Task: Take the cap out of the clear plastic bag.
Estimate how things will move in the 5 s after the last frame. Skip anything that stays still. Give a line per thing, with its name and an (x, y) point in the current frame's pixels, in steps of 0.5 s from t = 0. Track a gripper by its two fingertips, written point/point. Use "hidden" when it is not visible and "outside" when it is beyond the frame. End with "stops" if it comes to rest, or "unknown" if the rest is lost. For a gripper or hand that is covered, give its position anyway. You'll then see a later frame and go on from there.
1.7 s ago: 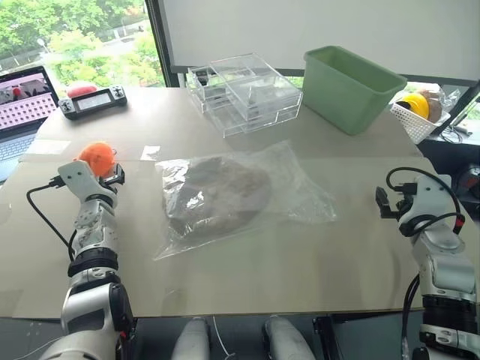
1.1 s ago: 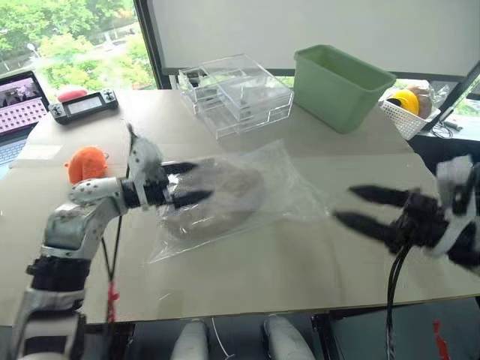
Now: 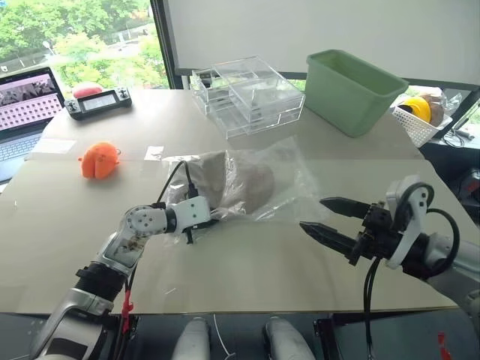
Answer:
beige cap: (223, 184) (225, 190) (224, 191) (210, 173) (202, 158) (205, 160) (203, 161) (205, 161) (205, 162) (204, 163) (195, 171)
clear plastic bag: (241, 186) (240, 194) (237, 199) (227, 184) (220, 163) (221, 166) (220, 166) (222, 166) (222, 166) (220, 167) (206, 179)
orange plush toy: (100, 160) (100, 158) (101, 157) (103, 157) (104, 157) (106, 156) (105, 157) (108, 157) (111, 157) (108, 159) (100, 164)
left gripper: (215, 213)/(219, 220) (207, 212)/(205, 220) (198, 207)/(192, 215) (190, 187)/(188, 194) (195, 178)/(194, 189) (214, 187)/(215, 218) (246, 196)/(252, 230) (261, 181)/(267, 212) (267, 174)/(271, 198) (267, 180)/(267, 189) (238, 202)/(237, 207)
right gripper: (299, 223)/(319, 201) (294, 222)/(315, 201) (291, 222)/(311, 202) (292, 224)/(314, 206) (291, 222)/(313, 203) (289, 221)/(311, 203) (291, 221)/(313, 202) (298, 222)/(321, 203) stops

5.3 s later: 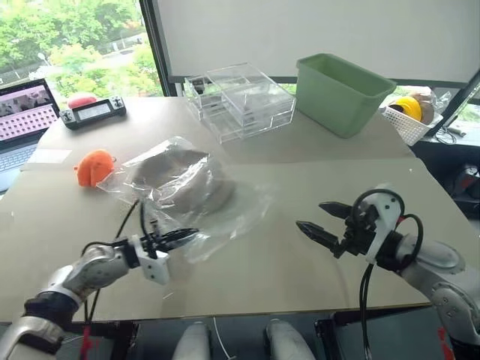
beige cap: (184, 182) (171, 180) (166, 180) (153, 186) (203, 163) (211, 161) (212, 161) (211, 162) (205, 163) stops
clear plastic bag: (189, 196) (175, 195) (170, 199) (156, 205) (204, 168) (222, 169) (220, 168) (215, 167) (207, 168) (207, 170) (208, 172)
orange plush toy: (95, 168) (94, 168) (86, 172) (69, 183) (79, 162) (82, 162) (84, 161) stops
left gripper: (199, 230)/(197, 235) (155, 218)/(152, 222) (131, 209)/(130, 245) (59, 210)/(81, 240) (151, 156)/(169, 178) (180, 171)/(191, 195) (224, 163)/(236, 187) (262, 160)/(271, 184) (275, 164)/(283, 190) (232, 158)/(238, 179) (234, 163)/(243, 184)
right gripper: (295, 222)/(318, 205) (290, 218)/(312, 201) (289, 218)/(310, 200) (289, 215)/(310, 198) (285, 214)/(305, 196) (286, 214)/(305, 197) (251, 222)/(273, 204) (215, 233)/(239, 214) (203, 241)/(225, 220) (214, 238)/(235, 216) (248, 234)/(267, 209)

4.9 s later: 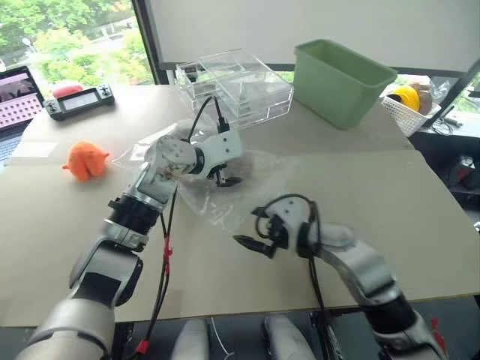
clear plastic bag: (209, 172) (205, 174) (208, 175) (211, 174) (208, 175) (210, 174) (210, 172) (208, 170) (206, 167) (207, 165) (214, 158)
left gripper: (234, 160)/(242, 180) (235, 172)/(248, 198) (239, 193)/(247, 220) (242, 188)/(248, 205) (242, 199)/(253, 220) (246, 203)/(257, 231) (235, 202)/(242, 224) (228, 193)/(233, 207) (222, 184)/(224, 190) (213, 178)/(214, 182) (223, 159)/(223, 162)
right gripper: (233, 237)/(251, 212) (311, 221)/(331, 196) (303, 220)/(325, 196) (300, 219)/(322, 196) (300, 221)/(322, 199) (301, 224)/(323, 202) (301, 224)/(323, 203) (298, 222)/(321, 199) (296, 219)/(318, 196) (263, 195)/(286, 171) (217, 203)/(235, 177)

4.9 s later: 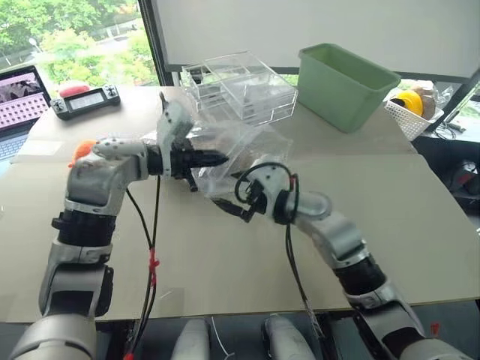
beige cap: (214, 155) (197, 161) (195, 162) (189, 164) (186, 165) (185, 165) (185, 165) (183, 164) (189, 173) (205, 183) (255, 146)
clear plastic bag: (217, 156) (199, 165) (197, 165) (189, 165) (187, 168) (186, 169) (185, 168) (183, 167) (186, 170) (187, 170) (181, 169)
orange plush toy: (90, 158) (85, 160) (83, 161) (79, 163) (80, 163) (79, 164) (77, 165) (74, 167) (75, 167) (82, 164) (86, 161)
left gripper: (228, 157)/(228, 160) (203, 170)/(203, 173) (205, 169)/(205, 173) (185, 157)/(185, 160) (180, 161)/(180, 164) (183, 161)/(182, 164) (187, 161)/(187, 164) (189, 163)/(189, 166) (191, 168)/(190, 171) (194, 172)/(193, 175) (197, 209)/(197, 211)
right gripper: (211, 200)/(231, 175) (240, 218)/(251, 188) (231, 189)/(249, 166) (208, 195)/(228, 172) (194, 192)/(212, 170) (188, 189)/(206, 166) (188, 183)/(202, 167) (193, 173)/(199, 166) (207, 183)/(208, 180) (239, 190)/(240, 186) (306, 165)/(304, 159)

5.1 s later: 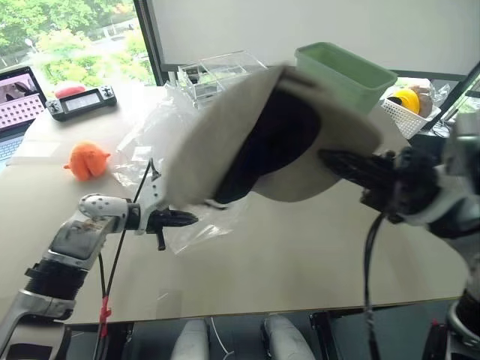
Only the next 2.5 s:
beige cap: (266, 137) (309, 58) (237, 156) (236, 172) (236, 189) (236, 195)
clear plastic bag: (180, 169) (193, 175) (217, 201) (216, 199) stops
left gripper: (197, 218)/(198, 220) (218, 217)/(219, 219) (193, 239)/(192, 242) (189, 230)/(185, 247) (185, 220)/(178, 252) (179, 203)/(176, 233)
right gripper: (321, 159)/(319, 152) (351, 93)/(350, 86) (281, 166)/(281, 162) (284, 196)/(290, 182) (288, 225)/(299, 202) (293, 229)/(307, 205)

